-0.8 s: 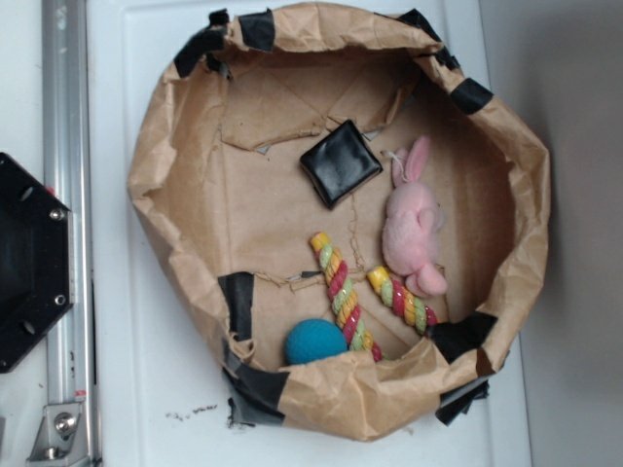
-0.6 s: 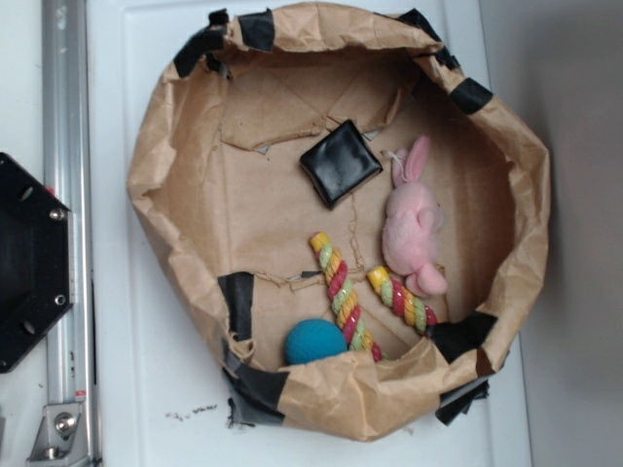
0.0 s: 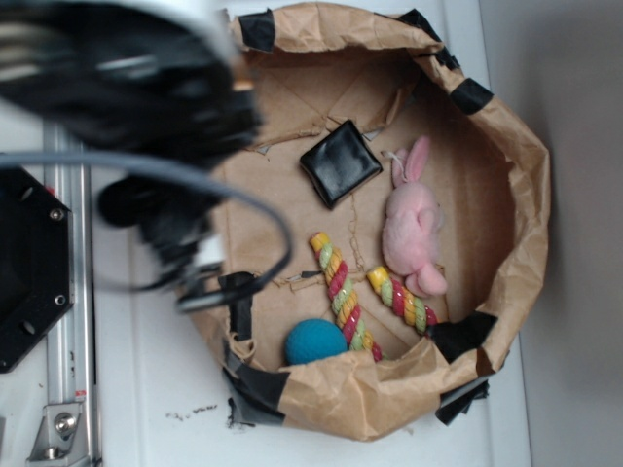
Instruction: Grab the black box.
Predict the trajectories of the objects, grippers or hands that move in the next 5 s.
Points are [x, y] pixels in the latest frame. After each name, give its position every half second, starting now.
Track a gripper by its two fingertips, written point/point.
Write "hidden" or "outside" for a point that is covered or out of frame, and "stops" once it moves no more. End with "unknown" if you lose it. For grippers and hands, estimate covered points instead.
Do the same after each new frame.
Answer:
black box: [341, 163] [341, 163] [344, 171] [348, 179] [327, 198] hidden hidden hidden hidden hidden [303, 222]
pink plush bunny: [413, 222] [413, 222] [421, 226] [422, 231] [409, 233] [398, 234] [398, 234] [398, 234] [398, 234] [394, 237] [389, 240]
black robot gripper: [187, 161]/[209, 255] [278, 118]/[304, 197] [328, 132]/[355, 208] [348, 144]/[370, 220] [332, 161]/[344, 238] [304, 172]/[307, 261] [287, 165]/[287, 272] [271, 157]/[267, 282] [275, 161]/[271, 271] [291, 173]/[288, 265] [304, 183]/[302, 266]

